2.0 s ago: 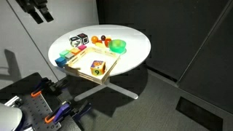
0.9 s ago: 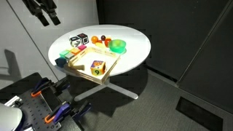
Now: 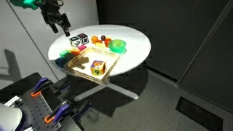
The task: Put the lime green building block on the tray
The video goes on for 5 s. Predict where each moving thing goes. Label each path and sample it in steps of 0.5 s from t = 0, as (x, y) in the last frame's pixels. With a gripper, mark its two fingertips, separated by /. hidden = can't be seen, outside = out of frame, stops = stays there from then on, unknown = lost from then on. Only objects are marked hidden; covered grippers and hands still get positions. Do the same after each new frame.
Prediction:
gripper: (68, 36)/(57, 33) (69, 40)/(59, 37) (69, 40)/(60, 37) (69, 41)/(60, 38) (68, 42)/(59, 39) (66, 44)/(57, 41) (64, 46)/(55, 44) (66, 47)/(57, 45) (69, 47)/(60, 44) (70, 48)/(62, 46) (72, 49)/(63, 47)

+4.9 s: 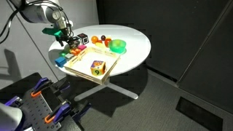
lime green block: (70, 51) (70, 51) (70, 49) (70, 48) (68, 44) (71, 44) (75, 44) (83, 50) (93, 60) (94, 63) (94, 64)
gripper: (71, 49)/(63, 47) (72, 50)/(64, 48) (71, 51)/(65, 49) (70, 49)/(65, 48) (69, 44)/(64, 43) (71, 42)/(66, 41) (76, 44)/(71, 42) (81, 43)/(76, 41) (79, 38)/(72, 34) (70, 31)/(62, 26) (62, 26)/(54, 22)

